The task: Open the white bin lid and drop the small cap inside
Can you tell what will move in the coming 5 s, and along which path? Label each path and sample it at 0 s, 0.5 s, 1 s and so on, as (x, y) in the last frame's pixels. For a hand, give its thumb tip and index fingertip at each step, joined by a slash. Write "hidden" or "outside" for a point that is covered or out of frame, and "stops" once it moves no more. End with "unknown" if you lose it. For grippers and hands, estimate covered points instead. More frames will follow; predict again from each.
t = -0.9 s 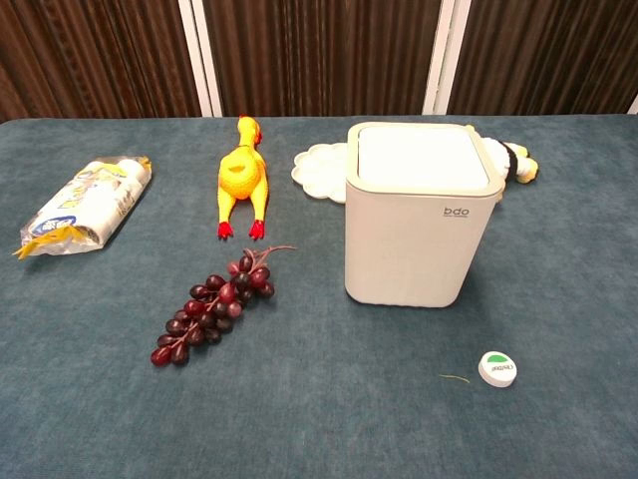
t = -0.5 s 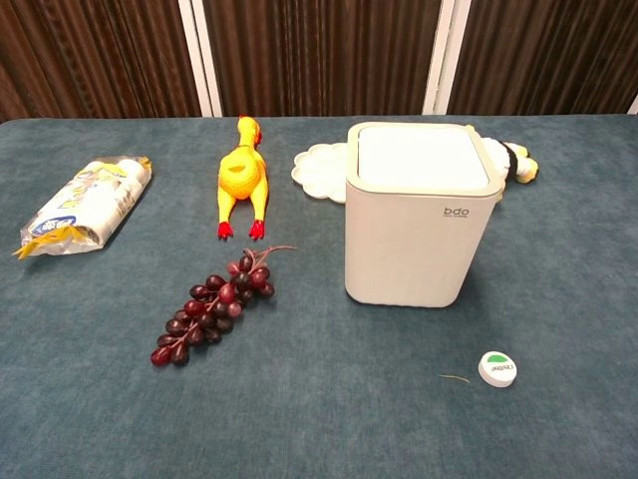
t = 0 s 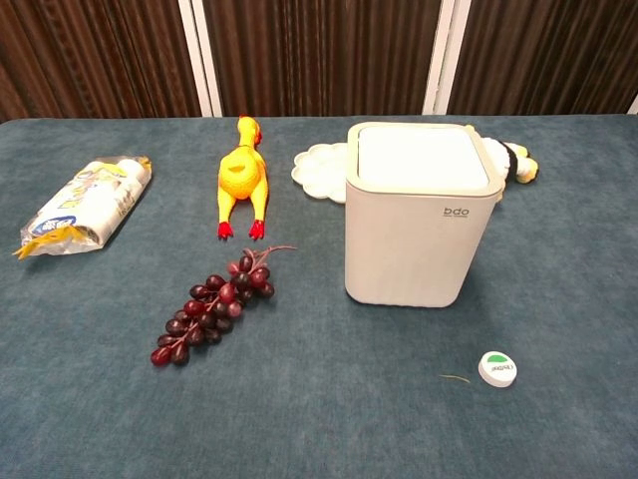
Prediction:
white bin lid: (420, 157) (420, 157) (420, 157) (417, 157) (414, 158) (419, 112) (420, 101) stops
right robot hand: outside (522, 143)/(435, 106) (478, 164)/(404, 136) (454, 182)/(386, 156) (450, 186)/(382, 160) (517, 103)/(449, 60) outside (614, 315)/(576, 300) (601, 361)/(549, 316) (577, 401)/(519, 340) (556, 402)/(495, 336)

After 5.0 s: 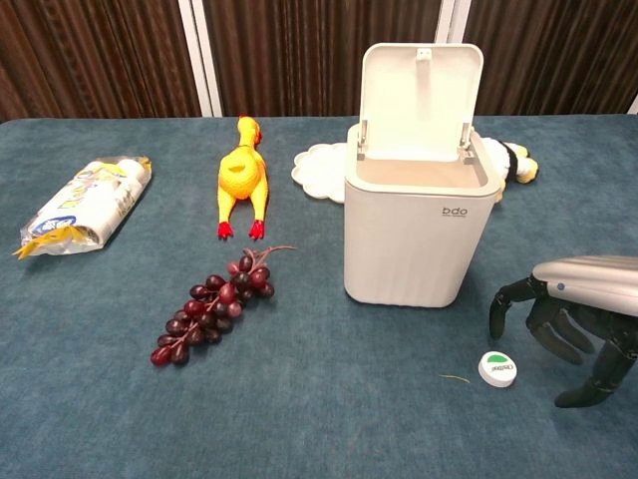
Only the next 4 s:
white and green bottle cap: (497, 369) (497, 369) (497, 369) (497, 370) (500, 289) (497, 183) (440, 159) hidden hidden
right robot hand: (556, 402)/(495, 336) (521, 385)/(478, 334) (517, 394)/(479, 351) (509, 387)/(481, 357) (511, 305)/(488, 273) (508, 198)/(488, 167) (449, 172)/(432, 143) (483, 138)/(467, 40) outside

